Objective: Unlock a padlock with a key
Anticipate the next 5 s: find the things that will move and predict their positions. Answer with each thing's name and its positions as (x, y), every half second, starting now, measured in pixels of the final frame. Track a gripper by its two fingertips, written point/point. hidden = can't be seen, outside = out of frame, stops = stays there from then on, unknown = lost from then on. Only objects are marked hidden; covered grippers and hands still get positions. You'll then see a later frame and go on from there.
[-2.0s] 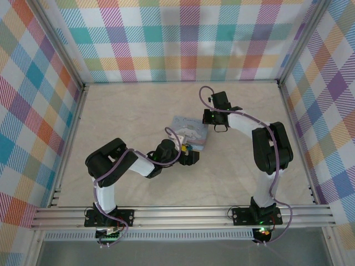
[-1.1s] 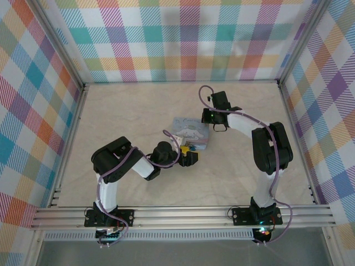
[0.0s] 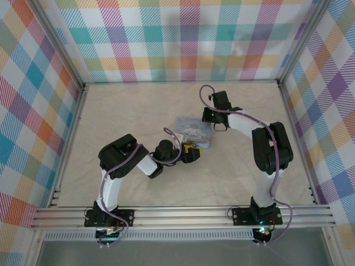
light blue cartoon tin box: (193, 132) (194, 132) (195, 132) (195, 132) (195, 132) (192, 131) (190, 130) (187, 130) stops
robot's left gripper: (195, 145)/(202, 148) (197, 143)/(206, 146) (196, 145)/(203, 148) (196, 145)/(203, 148) (197, 143)/(204, 146) (194, 143)/(201, 145) (195, 142)/(202, 144) (193, 142)/(200, 143) (190, 143)/(195, 143) (188, 143)/(192, 143) (188, 143)/(190, 143)
robot's right gripper: (207, 114)/(207, 114) (207, 113)/(208, 113) (207, 115)/(207, 115) (218, 112)/(218, 112) (216, 122)/(217, 122) (214, 122)/(214, 122) (211, 120)/(211, 120) (209, 121)/(210, 121) stops

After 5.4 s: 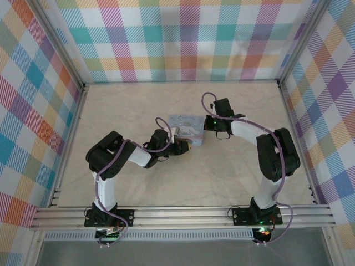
light blue cartoon tin box: (186, 130) (187, 128) (188, 126) (189, 125) (190, 125) (191, 124) (191, 124) (191, 123) (190, 122) stops
robot's left gripper: (188, 143)/(190, 143) (189, 142)/(191, 141) (192, 138)/(194, 137) (193, 136)/(195, 135) (195, 135)/(196, 134) (195, 135)/(196, 134) (195, 134)/(197, 133) (196, 134)/(197, 133) (196, 133)/(197, 132) stops
robot's right gripper: (208, 123)/(208, 123) (217, 122)/(218, 122) (220, 125)/(220, 125) (216, 127)/(217, 127) (217, 133)/(217, 133) (209, 142)/(209, 142) (202, 143)/(202, 143) (202, 140)/(202, 140) (201, 139)/(201, 139) stops

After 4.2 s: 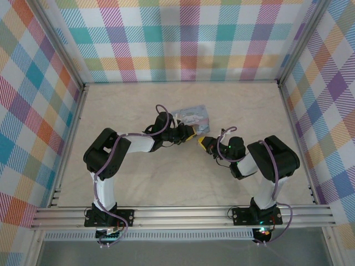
small blue padlock with key: (195, 135) (195, 135) (195, 134) (195, 134) (194, 135) (195, 139) (195, 142) (195, 142) hidden hidden hidden
robot's right gripper: (200, 138)/(200, 138) (201, 137)/(201, 137) (199, 136)/(199, 136) (198, 134)/(198, 134) (197, 132)/(197, 132) (204, 138)/(204, 142) (208, 140)/(211, 142) (198, 143)/(205, 143) (195, 143)/(203, 141) (193, 142)/(199, 140) (195, 141)/(195, 141)

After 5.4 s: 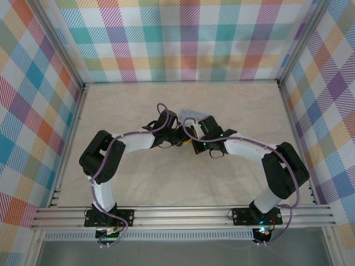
robot's left gripper: (191, 137)/(196, 135) (181, 139)/(188, 136) (172, 131)/(179, 127) (172, 120)/(179, 117) (175, 122)/(181, 119) (175, 122)/(181, 120) (176, 123)/(181, 120) (176, 122)/(182, 119) (169, 126)/(176, 122) (158, 127)/(168, 122) (151, 129)/(166, 123)
robot's right gripper: (196, 143)/(196, 143) (195, 149)/(195, 149) (197, 151)/(197, 151) (196, 151)/(196, 151) (196, 152)/(196, 152) (195, 152)/(195, 152) (195, 151)/(195, 151) (190, 148)/(191, 147) (191, 145)/(191, 145) (201, 135)/(201, 135) (235, 133)/(235, 133)

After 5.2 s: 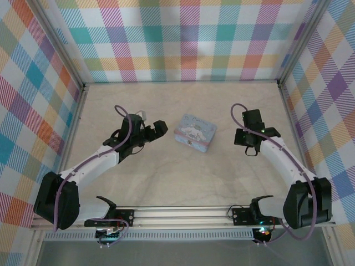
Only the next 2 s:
robot's left gripper: (148, 130)/(163, 124) (144, 136)/(160, 129) (143, 137)/(160, 130) (141, 137)/(157, 130) (116, 128)/(137, 123)
robot's right gripper: (244, 137)/(244, 137) (242, 147)/(242, 147) (237, 145)/(242, 145) (232, 133)/(251, 137) (239, 127)/(259, 131)

